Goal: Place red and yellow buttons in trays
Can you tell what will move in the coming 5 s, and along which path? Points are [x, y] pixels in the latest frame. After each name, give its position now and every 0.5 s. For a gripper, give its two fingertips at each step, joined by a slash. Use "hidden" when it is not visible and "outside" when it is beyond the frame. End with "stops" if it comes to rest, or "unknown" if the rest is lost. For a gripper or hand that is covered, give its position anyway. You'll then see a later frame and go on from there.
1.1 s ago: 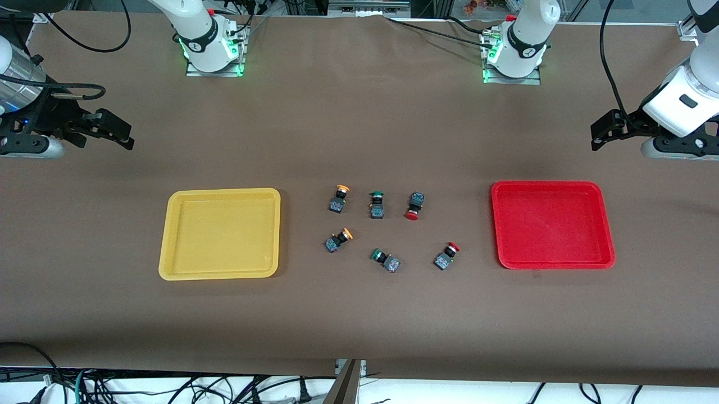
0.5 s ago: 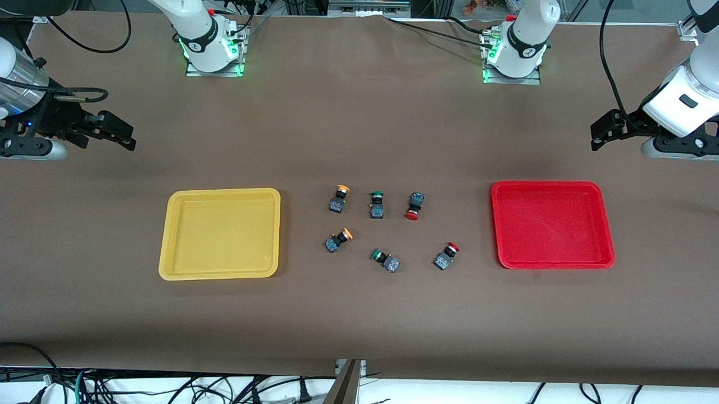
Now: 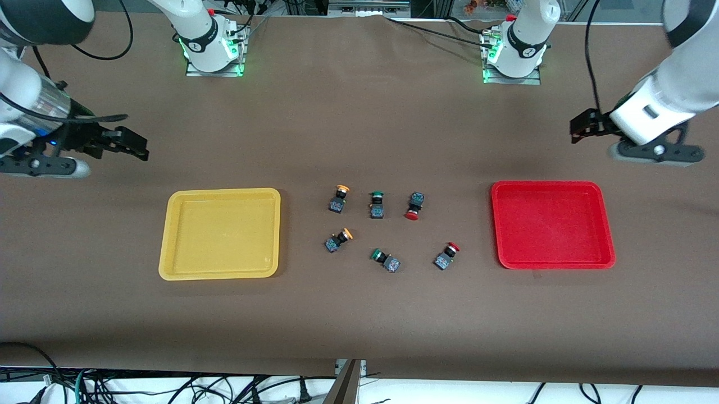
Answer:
yellow button: [338, 199] [338, 199] [338, 199] [338, 199] [302, 206] [246, 216] [228, 220] stops
yellow button: [338, 239] [338, 239] [338, 239] [338, 239] [338, 239] [338, 239] [338, 239] [338, 239] [335, 239] [322, 237] [309, 235]
red button: [446, 256] [446, 256] [446, 256] hidden hidden hidden hidden hidden [535, 220] stops
robot's left gripper: [575, 139]/[619, 143] [494, 208]/[529, 218] [447, 247]/[476, 264] [429, 248]/[454, 266] [431, 248]/[454, 268] [444, 259]/[455, 269] [488, 226]/[499, 236] [536, 218]/[547, 226] [516, 213]/[539, 234] [435, 201]/[463, 217] [407, 198]/[434, 209]
robot's right gripper: [103, 155]/[145, 157] [206, 190]/[242, 189] [293, 198]/[323, 206] [328, 197]/[353, 206] [334, 199]/[346, 204] [238, 215]/[253, 216] [219, 215]/[238, 217] [245, 215]/[271, 224] [309, 232]/[329, 249] [330, 232]/[348, 248] [332, 234]/[339, 239]

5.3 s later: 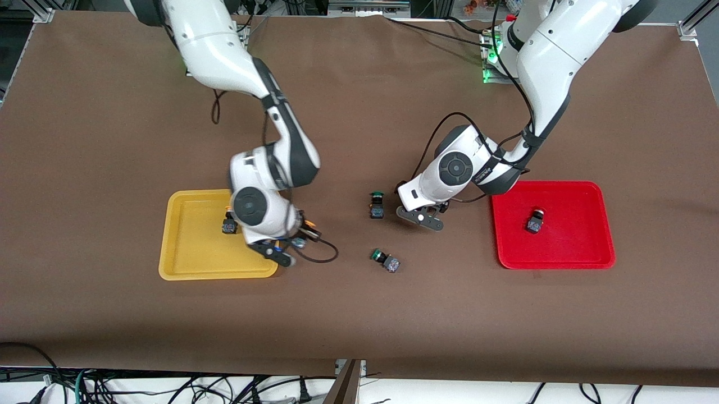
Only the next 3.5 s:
yellow button: [302, 235] [280, 229] [257, 223] [250, 221] stops
robot's left gripper: [403, 196]/[429, 207] [410, 201]/[421, 206] [449, 205]/[463, 209] [542, 211]/[555, 218] [563, 221]/[576, 230] [558, 209]/[589, 231] [575, 179]/[617, 198] [592, 173]/[639, 177]
robot's right gripper: [301, 228]/[311, 233] [246, 220]/[256, 223] [245, 211]/[268, 218] [216, 200]/[248, 208] [153, 162]/[192, 162] [116, 154]/[157, 153] stops

